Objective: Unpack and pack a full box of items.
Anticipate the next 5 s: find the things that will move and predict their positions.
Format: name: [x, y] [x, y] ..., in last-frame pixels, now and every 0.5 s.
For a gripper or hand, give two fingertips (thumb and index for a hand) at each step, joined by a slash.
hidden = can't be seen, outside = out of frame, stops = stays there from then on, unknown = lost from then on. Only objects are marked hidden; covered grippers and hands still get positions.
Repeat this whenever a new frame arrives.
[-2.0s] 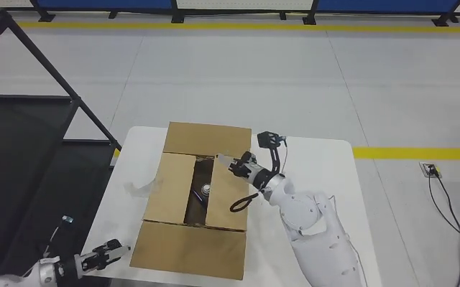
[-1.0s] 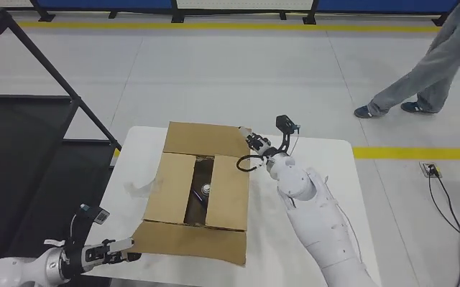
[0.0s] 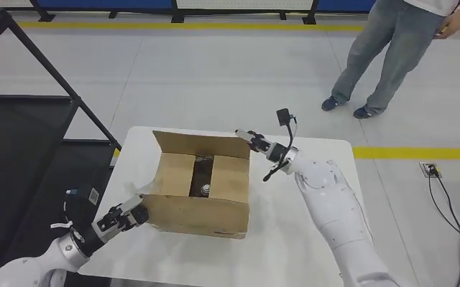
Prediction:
clear tape strip: [139, 189] [139, 189] [139, 189] [139, 189] [139, 189] [139, 189] [139, 189] [139, 190] [139, 190] [134, 187] [123, 178]
human hand on the right: [438, 32]/[434, 38] [431, 27]/[427, 33] [420, 24]/[416, 30] [365, 29]/[363, 36] [296, 38]/[294, 44] [208, 42]/[209, 51] [155, 46]/[155, 54] [102, 50]/[101, 58] [51, 54]/[52, 61] [9, 55]/[22, 59] [13, 57]/[27, 61]
robot's left gripper: [145, 210]/[140, 197] [149, 200]/[154, 186] [155, 193]/[163, 179] [160, 189]/[171, 177] [121, 175]/[119, 157] [112, 178]/[108, 157] [128, 196]/[125, 169] [138, 207]/[133, 178] [151, 201]/[142, 171] [151, 188]/[137, 160] [138, 178]/[121, 152]
robot's right gripper: [237, 131]/[245, 137] [223, 149]/[239, 155] [214, 156]/[231, 172] [213, 167]/[227, 185] [216, 169]/[229, 186] [215, 169]/[227, 186] [216, 169]/[229, 185] [215, 168]/[228, 185] [211, 167]/[225, 183] stops

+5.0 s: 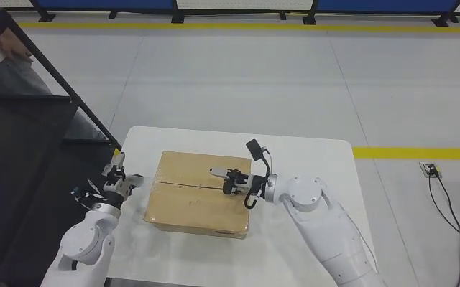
clear tape strip: [123, 178] [119, 169] [119, 163] [128, 159] [150, 164] [172, 169] [178, 166] stops
human hand on the right: [13, 57]/[27, 61] outside outside outside outside outside outside outside outside outside [65, 17]/[70, 23]
robot's left gripper: [138, 178]/[121, 152] [131, 171]/[117, 147] [136, 167]/[134, 148] [147, 168]/[161, 157] [162, 171]/[190, 169] [170, 174]/[201, 176] [150, 170]/[157, 158] [124, 171]/[124, 151] [152, 160]/[152, 136] [170, 158]/[173, 130] [181, 160]/[187, 136]
robot's right gripper: [211, 169]/[226, 185] [211, 170]/[226, 186] [212, 171]/[227, 188] [212, 173]/[226, 190] [214, 176]/[227, 192] [215, 176]/[228, 192] [214, 176]/[227, 191] [213, 178]/[227, 191] [214, 175]/[227, 188] [215, 176]/[227, 188] [219, 174]/[229, 186]

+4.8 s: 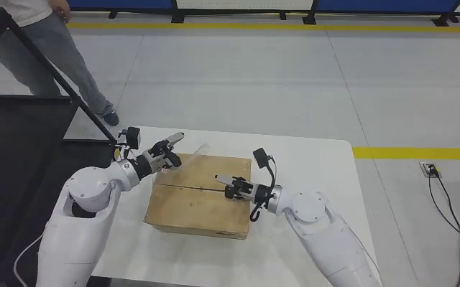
clear tape strip: [180, 164] [182, 167] [183, 170] [185, 176] [187, 184] [190, 186] stops
human hand on the left: outside outside outside [55, 69]/[58, 75] [109, 65]/[112, 72] [177, 71]/[179, 79] [292, 89]/[289, 99] [371, 109]/[364, 119] outside outside outside
human hand on the right: [61, 16]/[66, 22] [71, 18]/[76, 24] [81, 20]/[85, 25] [107, 17]/[111, 22] [162, 14]/[165, 19] [220, 32]/[223, 38] outside [421, 65]/[417, 71] outside outside outside
robot's left gripper: [177, 159]/[182, 133] [179, 158]/[187, 134] [186, 160]/[198, 136] [199, 166]/[213, 148] [203, 176]/[220, 163] [209, 177]/[229, 166] [218, 179]/[239, 169] [209, 169]/[224, 156] [178, 164]/[185, 146] [187, 166]/[195, 149] [200, 167]/[214, 152]
robot's right gripper: [216, 176]/[228, 188] [222, 173]/[231, 185] [226, 173]/[234, 186] [230, 172]/[236, 185] [231, 170]/[237, 183] [237, 170]/[240, 183] [268, 175]/[260, 183] [261, 183]/[248, 192] [238, 181]/[235, 196] [232, 182]/[236, 195] [217, 179]/[225, 197]

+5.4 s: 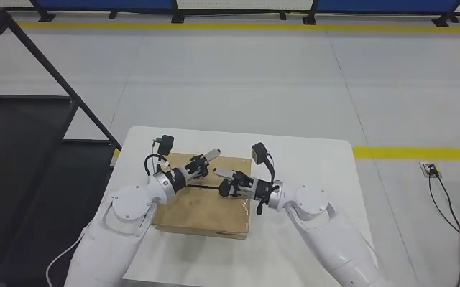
robot's left gripper: [203, 166]/[219, 150] [196, 166]/[214, 150] [206, 169]/[225, 156] [210, 177]/[230, 169] [210, 183]/[230, 177] [210, 185]/[230, 180] [209, 185]/[229, 179] [208, 182]/[226, 176] [199, 176]/[215, 164] [195, 182]/[208, 170] [186, 180]/[195, 167]
robot's right gripper: [216, 169]/[222, 187] [232, 176]/[231, 187] [249, 179]/[244, 191] [247, 183]/[241, 195] [233, 196]/[234, 212] [224, 188]/[230, 209] [220, 184]/[227, 206] [217, 189]/[223, 204] [233, 182]/[229, 196] [206, 176]/[216, 190] [210, 170]/[219, 188]

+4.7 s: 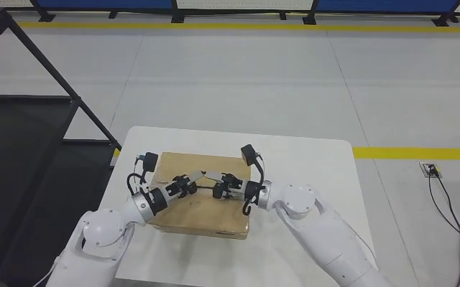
brown cardboard box: [199, 195] [199, 195] [200, 195] [202, 195] [212, 196] stops
clear tape strip: [194, 187] [194, 187] [195, 187] [196, 187] [205, 188] stops
robot's left gripper: [193, 182]/[204, 170] [178, 176]/[185, 162] [131, 171]/[124, 150] [147, 183]/[140, 160] [161, 187]/[155, 165] [157, 184]/[150, 161] [156, 180]/[148, 157] [155, 178]/[148, 155] [154, 177]/[146, 154] [149, 178]/[139, 155] [141, 183]/[128, 161]
robot's right gripper: [205, 172]/[215, 189] [209, 174]/[220, 190] [191, 173]/[207, 188] [170, 171]/[191, 186] [163, 167]/[181, 183] [166, 174]/[186, 188] [186, 174]/[205, 189] [207, 174]/[225, 192] [230, 175]/[245, 195] [214, 175]/[230, 192] [174, 177]/[196, 192]

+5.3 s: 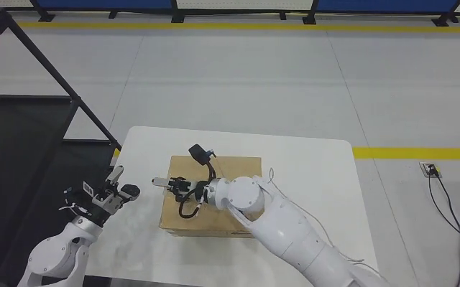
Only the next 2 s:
robot's left gripper: [135, 188]/[120, 166] [129, 193]/[110, 171] [131, 192]/[114, 170] [133, 192]/[117, 170] [133, 189]/[117, 167]
robot's right gripper: [153, 180]/[179, 192] [136, 178]/[164, 189] [145, 173]/[171, 188] [156, 166]/[179, 182] [206, 151]/[213, 165]

